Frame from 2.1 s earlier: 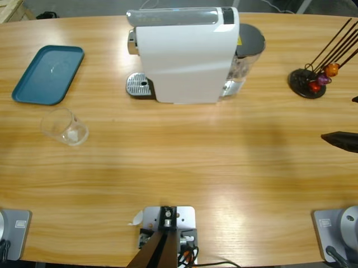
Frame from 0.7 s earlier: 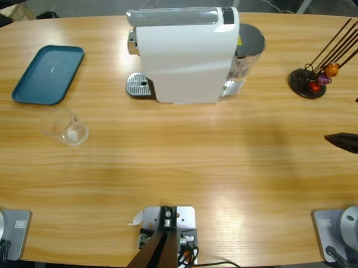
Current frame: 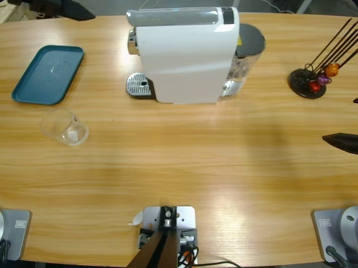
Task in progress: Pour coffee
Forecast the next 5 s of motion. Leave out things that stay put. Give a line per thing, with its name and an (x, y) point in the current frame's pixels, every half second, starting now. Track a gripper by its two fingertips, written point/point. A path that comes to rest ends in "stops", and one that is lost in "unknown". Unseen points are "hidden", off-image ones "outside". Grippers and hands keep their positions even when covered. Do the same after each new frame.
silver coffee machine lever: (172, 17) (172, 17) (172, 17) (173, 17) (173, 16) (176, 12) (181, 3) hidden hidden hidden hidden
robot's left gripper: (81, 1)/outside (107, 2)/outside outside outside outside outside outside outside (8, 51)/(23, 95) (6, 59)/(21, 102) (8, 59)/(22, 101)
robot's right gripper: (336, 137)/outside (332, 138)/outside (332, 138)/outside (332, 138)/outside (332, 138)/outside (332, 138)/outside (332, 138)/outside (333, 129)/outside (336, 82)/outside (327, 81)/outside (328, 77)/(353, 80)

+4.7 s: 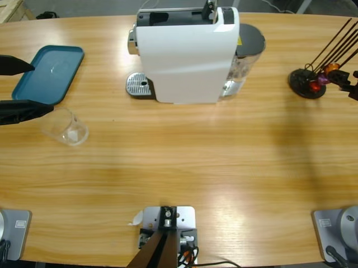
orange coffee capsule: (332, 70) (332, 70) (333, 69) (334, 68) (339, 61) (350, 47) (357, 35) (321, 4) hidden (140, 2) (144, 6)
robot's left gripper: (6, 59)/(21, 101) (8, 59)/(23, 100) (12, 61)/(26, 100) (16, 63)/(30, 102) (16, 64)/(31, 103) (19, 69)/(33, 108) (27, 80)/(41, 120) (30, 79)/(44, 118) outside/(11, 125) stops
robot's right gripper: (333, 77)/outside (328, 77)/(349, 79) (328, 75)/(343, 76) (331, 74)/(340, 75) (338, 71)/(341, 71) (354, 52)/(357, 52) outside (340, 12)/(344, 9) outside (143, 9)/(145, 4) (153, 17)/(155, 13)

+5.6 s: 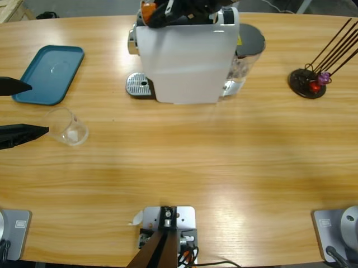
clear glass cup: (65, 127) (65, 127) (65, 127) (65, 127) (65, 127) (65, 127) (65, 127) (65, 127) (64, 120) (63, 114) (62, 108)
robot's left gripper: (3, 80)/(15, 125) (3, 80)/(15, 125) (3, 80)/(15, 125) (3, 80)/(15, 125) outside/(14, 117) (13, 99)/(38, 127) (34, 111)/(53, 135) (32, 113)/(51, 135) (39, 113)/(57, 135) (48, 120)/(50, 123) (41, 97)/(42, 101)
robot's right gripper: (158, 21)/(160, 17) (160, 19)/(162, 15) (156, 31)/outside (156, 31)/outside (117, 27)/outside (258, 67)/(301, 21) (269, 105)/(305, 62) (269, 110)/(304, 68) (269, 115)/(303, 74) (269, 115)/(303, 74) (278, 114)/(313, 74)

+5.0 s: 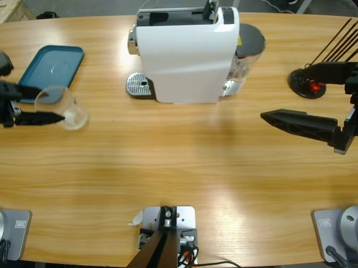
clear glass cup: (62, 108) (93, 69) (119, 71) (127, 73) (132, 73) stops
robot's left gripper: (41, 97)/(42, 101) (77, 56)/(78, 60) (110, 56)/(112, 59) (120, 56)/(121, 59) (121, 51)/(128, 68) (126, 51)/(135, 76) (123, 50)/(134, 76) (126, 44)/(137, 69) (127, 44)/(138, 69) (124, 42)/(135, 66) (103, 34)/(113, 61)
robot's right gripper: (278, 114)/(313, 74) (322, 115)/(357, 80) (326, 115)/outside (326, 114)/outside (333, 106)/outside (333, 105)/outside (330, 106)/outside (330, 106)/outside (330, 106)/outside (330, 107)/outside (333, 100)/outside

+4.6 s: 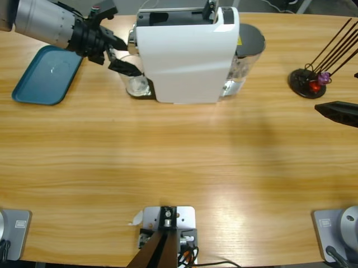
silver coffee machine lever: hidden hidden hidden hidden hidden hidden (173, 9) (172, 12) (171, 14) (172, 17) (172, 17)
robot's left gripper: (121, 41)/(132, 65) (92, 30)/(103, 60) (33, 69)/(47, 103) (26, 92)/(43, 126) (26, 94)/(42, 128) (26, 99)/(42, 134) (29, 105)/(44, 140) (29, 105)/(44, 140) (29, 105)/(44, 140) (30, 104)/(45, 140) (25, 100)/(43, 131)
robot's right gripper: (330, 107)/outside (334, 91)/outside outside outside outside outside outside (136, 7)/(136, 7) (139, 21)/(139, 21) (123, 26)/(158, 19) outside

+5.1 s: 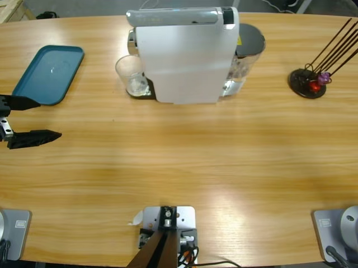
robot's left gripper: (24, 100)/(43, 131) (25, 100)/(45, 131) (31, 103)/(49, 134) (33, 104)/(51, 134) (33, 104)/(51, 134) (34, 104)/(52, 134) (34, 104)/(52, 134) (34, 104)/(52, 134) (35, 89)/(55, 119) (38, 63)/(55, 97) (36, 61)/(55, 94)
robot's right gripper: outside outside outside outside outside (231, 3)/(231, 3) (230, 7)/(230, 7) outside (298, 96)/(335, 71) (305, 138)/(338, 112) (324, 131)/outside

